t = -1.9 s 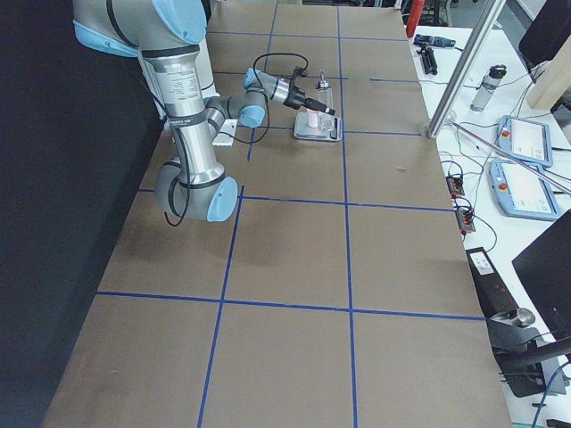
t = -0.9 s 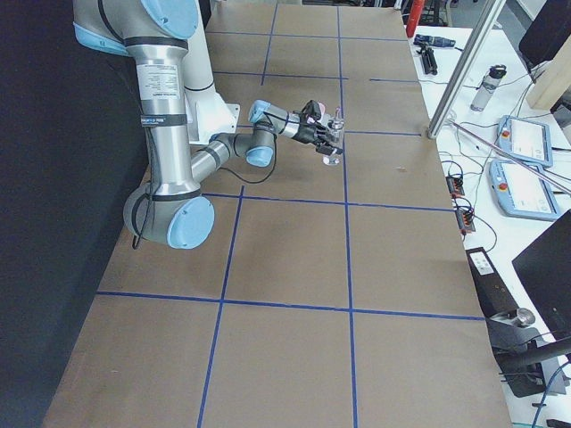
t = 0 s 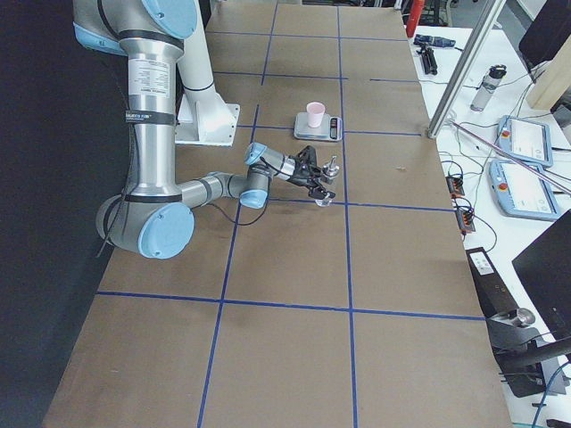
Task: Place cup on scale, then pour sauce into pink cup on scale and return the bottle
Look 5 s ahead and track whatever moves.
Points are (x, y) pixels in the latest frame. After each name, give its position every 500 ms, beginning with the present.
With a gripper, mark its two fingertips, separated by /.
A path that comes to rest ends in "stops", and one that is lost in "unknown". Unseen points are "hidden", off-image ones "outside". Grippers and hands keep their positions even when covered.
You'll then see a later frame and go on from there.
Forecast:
robot's right gripper: (333, 184)/(335, 196) (331, 189)/(333, 200) (331, 185)/(332, 197) (331, 183)/(332, 196) (330, 186)/(331, 199) (330, 184)/(330, 197) (329, 185)/(329, 199) (328, 185)/(329, 201) (327, 183)/(328, 201) (324, 180)/(326, 199) (315, 178)/(317, 197)

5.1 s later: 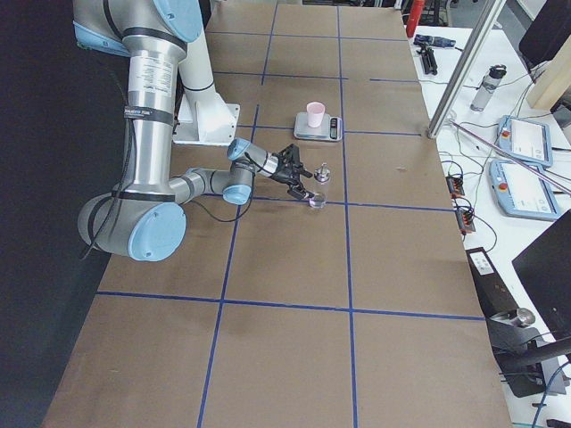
robot's right gripper: (312, 178)/(314, 196) (299, 175)/(301, 193) (295, 154)/(297, 171) (301, 151)/(303, 169) (322, 166)/(328, 187) (338, 197)/(347, 218) (341, 223)/(354, 243) (336, 242)/(347, 265) (329, 259)/(333, 289) (328, 263)/(329, 294) (326, 266)/(327, 296)

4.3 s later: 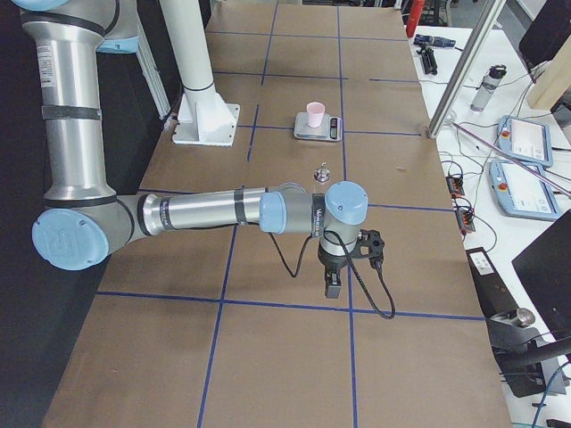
robot's right gripper: (328, 263)/(329, 294) (327, 266)/(328, 296) (325, 266)/(326, 297) (325, 268)/(325, 299) (326, 264)/(326, 294) (319, 266)/(317, 297) (320, 271)/(319, 303) stops

